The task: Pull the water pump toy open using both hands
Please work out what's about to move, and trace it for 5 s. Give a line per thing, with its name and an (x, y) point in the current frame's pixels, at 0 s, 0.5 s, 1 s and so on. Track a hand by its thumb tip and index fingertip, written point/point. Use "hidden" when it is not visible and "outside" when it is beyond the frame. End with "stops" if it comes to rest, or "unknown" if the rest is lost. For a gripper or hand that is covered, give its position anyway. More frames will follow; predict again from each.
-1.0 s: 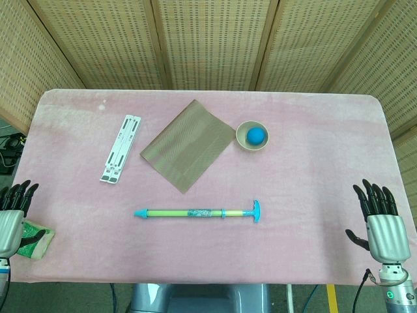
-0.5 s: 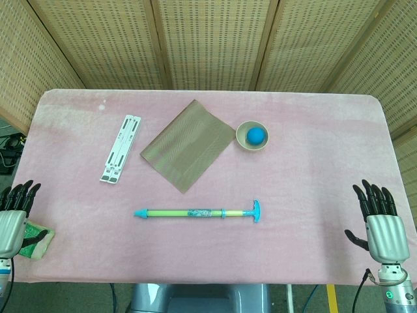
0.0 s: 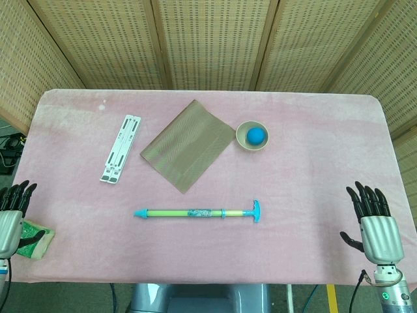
green and blue water pump toy: (198, 213) (198, 213) (198, 213) (198, 213) (199, 213) (202, 216) (200, 210) (203, 199) (200, 194) stops
left robot hand: (44, 231)/(36, 185) (43, 229)/(33, 182) (43, 229)/(33, 182) (42, 228)/(32, 181) (43, 228)/(33, 181) (45, 228)/(35, 182) (50, 227)/(42, 180) (68, 212)/(64, 176) (100, 201)/(102, 181) (132, 201)/(137, 181) (143, 201)/(148, 187)
right robot hand: (341, 233)/(347, 187) (311, 221)/(311, 202) (257, 226)/(255, 211) (244, 218)/(241, 206) (250, 217)/(247, 205) (253, 214)/(252, 207) (255, 207)/(253, 200) (259, 198)/(257, 191) (255, 194)/(254, 186) stops

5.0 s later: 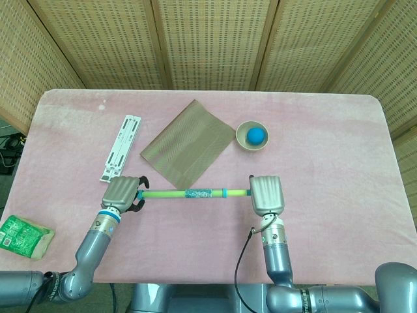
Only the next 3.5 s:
green and blue water pump toy: (197, 194) (197, 194) (194, 194) (189, 195) (187, 195) (196, 205) (199, 209) (199, 209)
left robot hand: (143, 201)/(148, 187) (144, 202)/(147, 190) (125, 205)/(128, 194) (105, 207)/(106, 195) (96, 207)/(97, 196) (94, 217)/(99, 182) (95, 224)/(100, 179) (76, 233)/(75, 188)
right robot hand: (253, 196)/(252, 188) (254, 196)/(253, 188) (269, 193)/(268, 185) (279, 193)/(278, 185) (285, 193)/(284, 184) (292, 206)/(291, 175) (293, 210)/(292, 167) (309, 226)/(312, 181)

